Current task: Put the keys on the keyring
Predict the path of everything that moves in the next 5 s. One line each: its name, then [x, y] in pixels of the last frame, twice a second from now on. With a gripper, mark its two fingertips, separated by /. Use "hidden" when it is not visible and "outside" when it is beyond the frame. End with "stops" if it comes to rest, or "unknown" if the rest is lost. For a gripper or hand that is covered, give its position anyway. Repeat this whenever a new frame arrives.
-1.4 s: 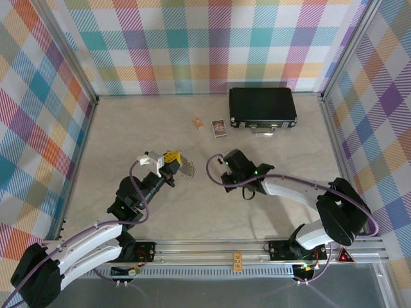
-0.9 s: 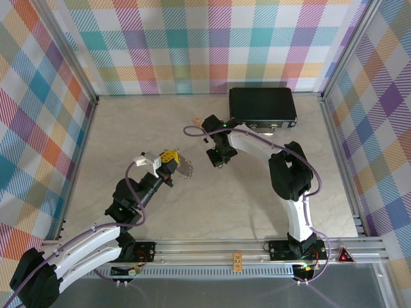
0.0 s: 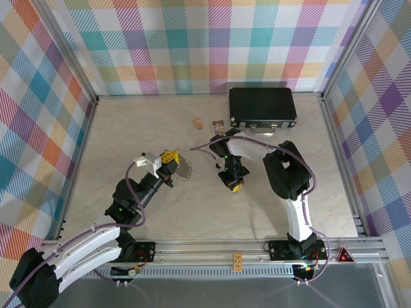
key with black tag: hidden hidden [238, 191] hidden hidden hidden hidden hidden hidden [223, 175] [221, 179]
robot's right gripper: [236, 190]/[236, 190] [238, 196]/[240, 196] [233, 187]/[239, 184] [237, 191]/[243, 189] [239, 197]/[245, 196] [238, 196]/[243, 195] [240, 194]/[240, 194] [238, 189]/[238, 189] [237, 182]/[237, 182] [223, 163]/[224, 163] [228, 180]/[228, 180]

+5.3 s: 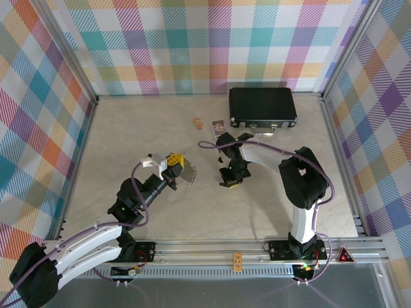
metal keyring plate with rings: [187, 169] [186, 170] [186, 171] [187, 170] [189, 168] [190, 168] [191, 169] [190, 169] [195, 172] [201, 176] [205, 181]
key with black tag: [224, 185] hidden hidden hidden [227, 201] hidden hidden hidden hidden hidden [231, 190]
robot's left gripper: [182, 156]/[182, 156] [182, 156]/[182, 156] [182, 156]/[182, 156] [182, 156]/[182, 156] [183, 156]/[183, 156] [184, 157]/[184, 157] [184, 157]/[184, 157] [184, 157]/[184, 157] [185, 158]/[185, 158] [193, 163]/[193, 164] [202, 169]/[202, 169]
robot's right gripper: [231, 186]/[231, 186] [230, 196]/[230, 196] [235, 205]/[235, 204] [230, 201]/[235, 198] [233, 201]/[240, 198] [228, 203]/[235, 199] [230, 205]/[234, 202] [234, 203]/[234, 202] [235, 196]/[235, 196] [235, 190]/[235, 190] [233, 188]/[233, 188]

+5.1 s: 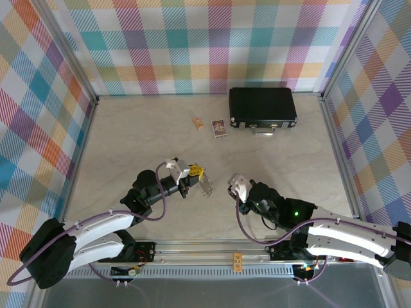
metal keyring plate with rings: [205, 183] [206, 186] [207, 192] stops
key with black tag: [231, 191] [218, 191] hidden hidden hidden hidden hidden hidden hidden hidden hidden
robot's left gripper: [202, 169]/[203, 170] [204, 174]/[204, 174] [207, 181]/[207, 181] stops
robot's right gripper: [231, 188]/[231, 188] [222, 187]/[222, 187] [218, 184]/[218, 184] [215, 181]/[215, 181] stops

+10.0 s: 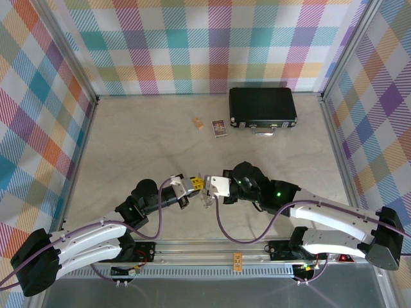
metal keyring plate with rings: [205, 191] [204, 189] [207, 185] [208, 185] [208, 185] [210, 185] [213, 184] [216, 184] [218, 190] [216, 192] [213, 194]
key with black tag: [207, 192] [206, 191] [211, 182] [212, 183] [212, 184] [213, 184] [216, 183] [220, 183] hidden hidden hidden
robot's left gripper: [204, 182]/[204, 182] [204, 180]/[204, 180] [206, 176]/[206, 176] [206, 175]/[206, 175] [207, 175]/[207, 175] [208, 176]/[208, 176] [206, 172]/[209, 179] [203, 168]/[208, 176] [207, 177]/[210, 184] [210, 182]/[212, 188] [211, 181]/[212, 185]
robot's right gripper: [211, 183]/[211, 183] [210, 182]/[210, 182] [217, 187]/[221, 177] [221, 179]/[227, 170] [213, 179]/[215, 172] [210, 177]/[211, 174] [211, 175]/[211, 175] [218, 175]/[219, 175] [219, 179]/[219, 179] [215, 183]/[215, 183] [215, 183]/[215, 183]

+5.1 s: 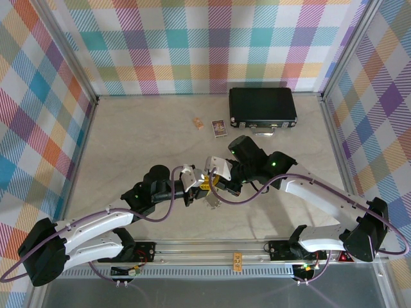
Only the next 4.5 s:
metal keyring plate with rings: [212, 194] [214, 191] [216, 188] [216, 187] [215, 186] [213, 186] [214, 185] [215, 187] [213, 188] [213, 192]
robot's left gripper: [211, 181]/[212, 185] [212, 184]/[212, 184] [214, 178]/[214, 178] [214, 176]/[214, 176] [214, 175]/[214, 175] [214, 174]/[214, 174] [214, 175]/[214, 175] [212, 175]/[213, 179] [207, 177]/[209, 182] [211, 178]/[212, 183]
robot's right gripper: [215, 183]/[215, 183] [215, 185]/[215, 182] [221, 182]/[223, 177] [217, 179]/[218, 177] [218, 182]/[219, 177] [218, 176]/[220, 171] [216, 176]/[216, 174] [217, 177]/[217, 177] [218, 174]/[218, 174] [218, 181]/[218, 181]

